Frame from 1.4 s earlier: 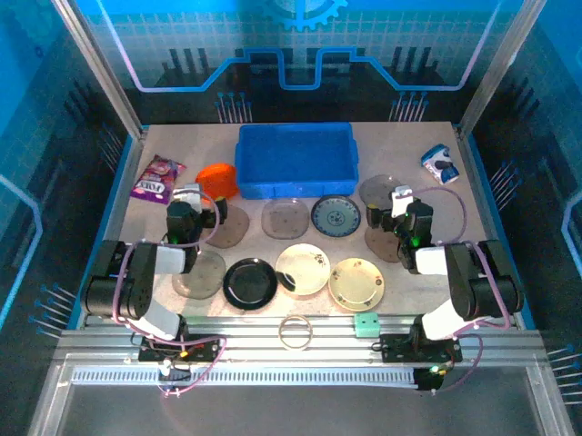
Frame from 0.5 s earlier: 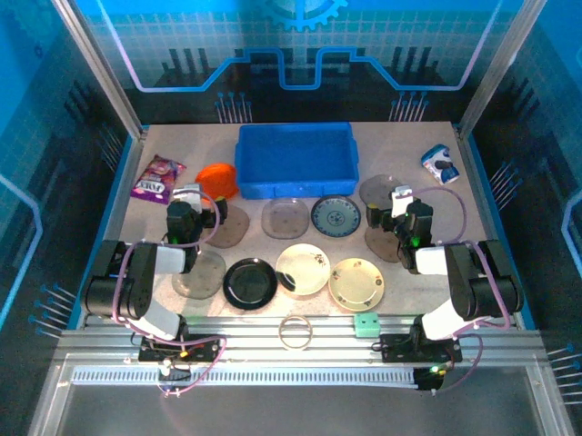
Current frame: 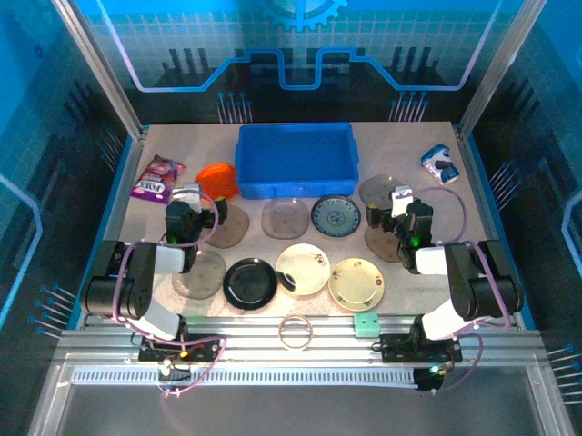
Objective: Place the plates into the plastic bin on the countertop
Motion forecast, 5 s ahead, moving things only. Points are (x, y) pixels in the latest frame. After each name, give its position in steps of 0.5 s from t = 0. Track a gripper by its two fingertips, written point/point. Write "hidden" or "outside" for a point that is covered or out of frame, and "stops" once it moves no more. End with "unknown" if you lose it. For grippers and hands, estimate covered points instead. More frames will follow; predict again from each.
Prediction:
orange plate: (218, 183) (218, 183) (218, 183) (218, 183) (218, 183) (218, 183) (219, 181) (221, 176) (212, 172) (233, 136) (269, 128)
robot's left gripper: (189, 199)/(219, 199) (191, 199)/(220, 199) (171, 175)/(203, 170) (171, 169)/(195, 154) (184, 183)/(195, 171) (190, 191)/(198, 183) (195, 188)/(200, 182) (200, 186)/(202, 183) (195, 185)/(195, 185) (186, 135)/(186, 135) (263, 132)/(263, 132)
robot's right gripper: (372, 206)/(402, 200) (372, 206)/(402, 200) (382, 174)/(417, 173) (356, 184)/(385, 183) (339, 199)/(360, 199) (336, 196)/(357, 196) (335, 197)/(356, 197) (338, 197)/(358, 198) (341, 195)/(362, 197) (351, 174)/(372, 176) (370, 160)/(391, 165)

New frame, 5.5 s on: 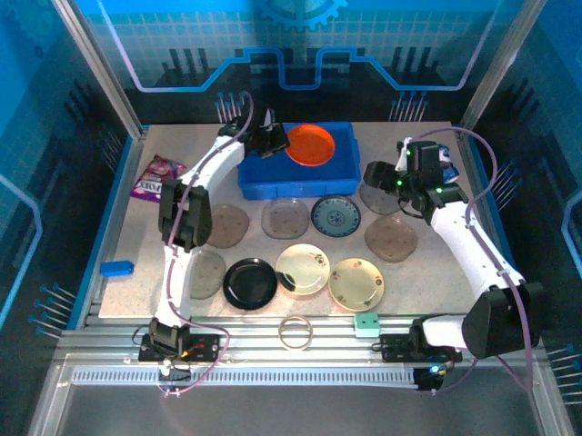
orange plate: (309, 145) (317, 157) (321, 166) stops
gray translucent plate: (383, 194) (383, 194) (383, 194) (383, 194) (383, 194) (383, 192) (380, 192) (380, 192) (380, 188) (390, 174) (363, 154)
robot's left gripper: (287, 146)/(287, 145) (296, 158)/(296, 157) (298, 168)/(302, 166) (292, 171)/(306, 164) (285, 138)/(300, 132) (280, 143)/(295, 138) (283, 144)/(297, 140) (284, 149)/(298, 144) (285, 153)/(299, 148) (285, 154)/(299, 149) (287, 156)/(303, 151)
robot's right gripper: (369, 173)/(389, 179) (368, 179)/(388, 185) (367, 183)/(388, 190) (397, 186)/(414, 196) (404, 203)/(413, 210) (398, 210)/(405, 215) (398, 201)/(404, 207) (397, 201)/(402, 206) (398, 199)/(398, 199) (416, 184)/(416, 184) (389, 158)/(389, 158)

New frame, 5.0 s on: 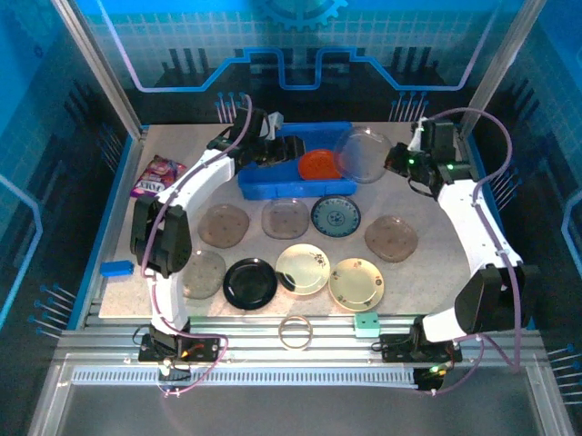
gray translucent plate: (363, 154) (333, 166) (315, 164) (303, 160) (287, 154) (273, 153) (270, 165) (267, 174) stops
robot's left gripper: (287, 156)/(303, 151) (288, 153)/(303, 149) (298, 154)/(299, 154) (286, 158)/(286, 158) (258, 159)/(276, 146) (227, 157)/(248, 144) (224, 175)/(246, 162) (220, 178)/(243, 166) (219, 178)/(243, 166) (232, 185)/(257, 175) (255, 204)/(281, 200)
robot's right gripper: (389, 159)/(389, 159) (359, 166)/(359, 166) (337, 162)/(337, 162) (323, 157)/(327, 159) (309, 146)/(309, 146) (291, 155)/(291, 155) (288, 167)/(288, 167) (285, 169)/(288, 169) (283, 165)/(294, 168) (311, 158)/(324, 159) (393, 226)/(406, 231)

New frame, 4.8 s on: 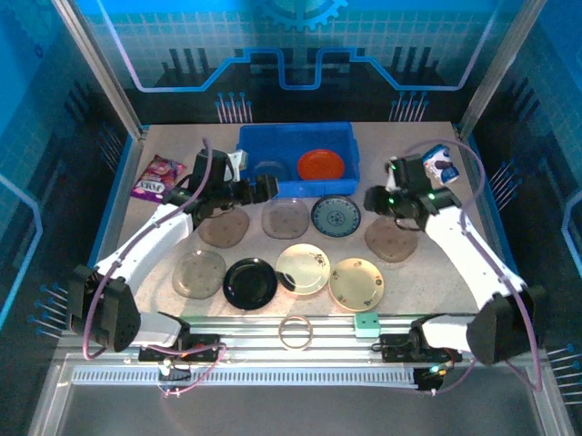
brown translucent plate: (391, 239) (391, 239) (390, 239) (384, 237) (391, 226) (342, 211) (317, 203) (306, 189) (290, 148) (279, 143) (274, 162)
robot's left gripper: (249, 192)/(275, 187) (261, 207)/(287, 203) (265, 207)/(290, 204) (268, 206)/(293, 203) (275, 204)/(299, 200) (291, 205)/(312, 203) (300, 202)/(301, 202) (291, 199)/(300, 196) (252, 192)/(273, 184) (239, 197)/(259, 187) (239, 197)/(258, 187)
robot's right gripper: (368, 200)/(382, 203) (402, 254)/(413, 262) (398, 253)/(407, 261) (400, 254)/(400, 255) (407, 242)/(408, 242) (359, 214)/(359, 214) (338, 213)/(338, 213) (324, 197)/(324, 197) (303, 147)/(304, 147) (290, 150)/(290, 150) (286, 162)/(286, 163)

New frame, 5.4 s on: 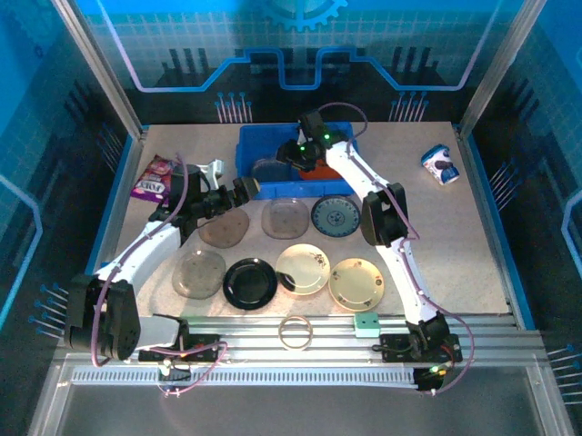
yellow floral plate: (356, 284) (356, 284) (356, 284) (356, 284) (356, 284) (356, 284) (356, 280) (354, 265) (350, 236) (332, 221) (331, 215)
robot's left gripper: (239, 197)/(258, 187) (239, 197)/(258, 187) (258, 207)/(279, 203) (284, 221)/(305, 221) (296, 218)/(317, 219) (298, 222)/(319, 222) (300, 220)/(320, 220) (303, 216)/(323, 216) (306, 217)/(323, 216) (313, 215)/(313, 215) (312, 214)/(312, 214)
robot's right gripper: (278, 161)/(291, 166) (281, 163)/(293, 167) (307, 154)/(321, 156) (375, 234)/(390, 237) (383, 283)/(393, 288) (376, 285)/(385, 289) (377, 285)/(378, 286) (385, 273)/(385, 273) (376, 242)/(376, 242) (357, 227)/(357, 227) (352, 212)/(365, 218)

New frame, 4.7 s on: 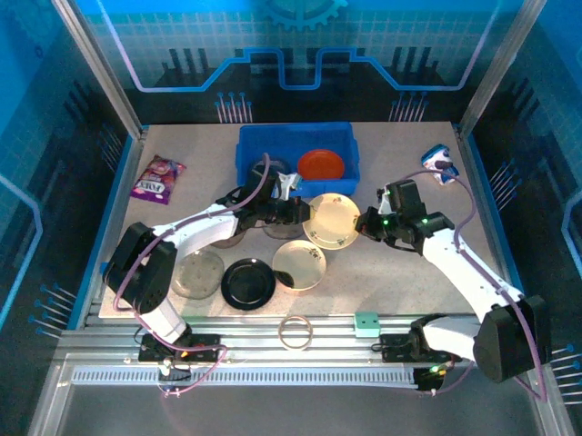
yellow floral plate: (332, 221) (330, 212) (326, 173) (322, 142) (320, 146) (319, 150) (323, 157) (321, 161) stops
robot's left gripper: (312, 215)/(312, 215) (310, 205)/(310, 205) (305, 163)/(305, 163) (297, 137)/(298, 136) (297, 140)/(297, 140) (301, 153)/(301, 152) (305, 158)/(306, 157) (299, 161)/(310, 154) (295, 160)/(309, 152) (290, 146)/(307, 138) (271, 180)/(289, 174)
robot's right gripper: (357, 227)/(357, 227) (358, 210)/(372, 216) (365, 210)/(379, 215) (363, 212)/(376, 218) (361, 211)/(373, 217) (359, 213)/(371, 219) (360, 219)/(372, 224) (360, 219)/(372, 225) (360, 218)/(372, 224) (355, 220)/(367, 226) (326, 226)/(337, 228)

